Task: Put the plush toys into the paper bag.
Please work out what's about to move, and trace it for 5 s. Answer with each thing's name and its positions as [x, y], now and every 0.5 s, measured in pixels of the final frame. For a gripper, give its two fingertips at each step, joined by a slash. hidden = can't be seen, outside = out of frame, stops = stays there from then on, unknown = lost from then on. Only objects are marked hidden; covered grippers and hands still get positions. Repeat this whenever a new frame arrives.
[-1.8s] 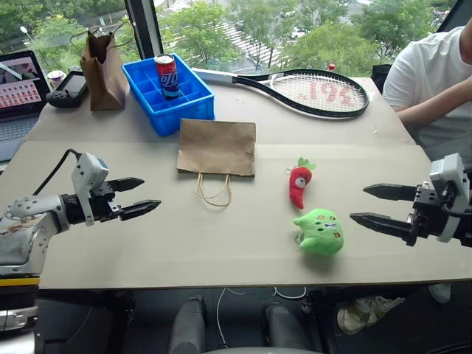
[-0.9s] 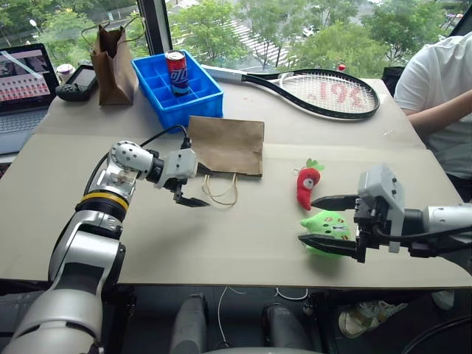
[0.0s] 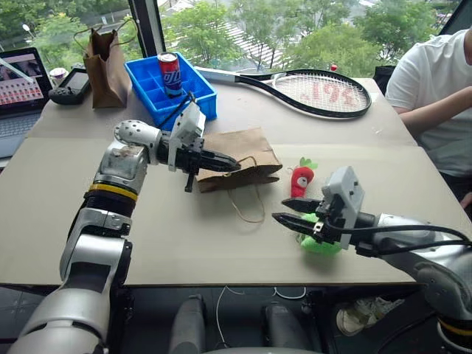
brown paper bag: [236, 161] [246, 177] [236, 175] [226, 172] [222, 176] [223, 177] [225, 177] [226, 177] [227, 177] [228, 178] [229, 180]
green plush toy: [321, 233] [319, 232] [319, 232] [319, 231] [319, 231] [322, 232] [322, 233] [334, 200] [292, 183] [251, 187] [239, 188]
left gripper: [237, 161]/[241, 167] [256, 153]/[259, 156] [248, 111]/[250, 114] [239, 69]/[242, 73] [242, 91]/[245, 95] [248, 111]/[250, 115] [251, 112]/[254, 115] [255, 110]/[258, 113] [262, 107]/[265, 110] [266, 109]/[268, 112] [266, 115]/[268, 118]
right gripper: [281, 202]/[271, 215] [251, 190]/[247, 195] [242, 194]/[238, 198] [232, 197]/[228, 202] [244, 187]/[241, 191] [307, 182]/[295, 191] [333, 210]/[318, 222] [335, 200]/[326, 206] [292, 185]/[286, 188] [261, 181]/[250, 191] [263, 171]/[245, 192]

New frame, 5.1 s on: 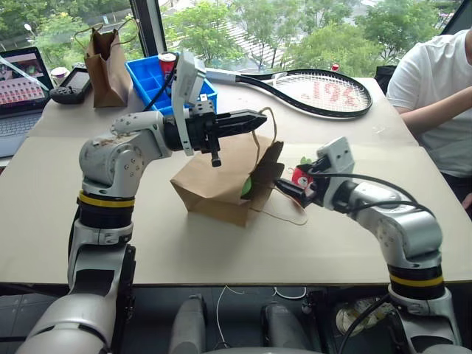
brown paper bag: [227, 178] [227, 179] [226, 181] [226, 182] [224, 180] [211, 179] [211, 178] [211, 177] [214, 164] [227, 167] [239, 173]
green plush toy: [235, 185] [234, 187] [233, 189] [233, 190] hidden [220, 181] [219, 181] [218, 181] [219, 166] [232, 171] [244, 180]
red chili plush toy: [302, 181] [309, 181] [315, 180] [295, 189] [253, 191] [223, 201] hidden hidden [231, 182] [229, 185] [227, 188]
left gripper: [265, 115]/[267, 118] [265, 116]/[268, 119] [265, 117]/[268, 120] [267, 117]/[269, 120] [267, 117]/[270, 120] [266, 119]/[269, 122] [262, 120]/[265, 123] [259, 118]/[262, 121] [251, 90]/[254, 94] [239, 91]/[240, 96] [215, 90]/[220, 98]
right gripper: [296, 167]/[274, 181] [305, 175]/[289, 186] [314, 184]/[305, 190] [295, 197]/[290, 202] [244, 191]/[239, 197] [208, 187]/[203, 197] [255, 185]/[243, 204] [267, 202]/[256, 218] [275, 175]/[271, 181] [276, 160]/[272, 165] [288, 128]/[280, 143]

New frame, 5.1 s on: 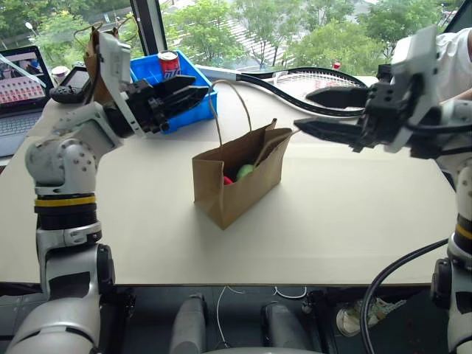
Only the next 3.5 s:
brown paper bag: [239, 172] [239, 172] [239, 172] [240, 175] [239, 172] [249, 168] [259, 183] [262, 200]
left gripper: [196, 78]/[209, 89] [177, 145]/[191, 169] [199, 164]/[215, 189] [214, 173]/[227, 197] [220, 175]/[228, 182] [215, 171]/[217, 174] [219, 170]/[221, 184] [218, 167]/[218, 194]
right gripper: [305, 97]/[294, 122] [333, 147]/[322, 165] [274, 181]/[271, 183] [238, 180]/[236, 183] [235, 177]/[232, 180] [287, 187]/[284, 189] [337, 196]/[333, 199] [372, 200]/[369, 202]

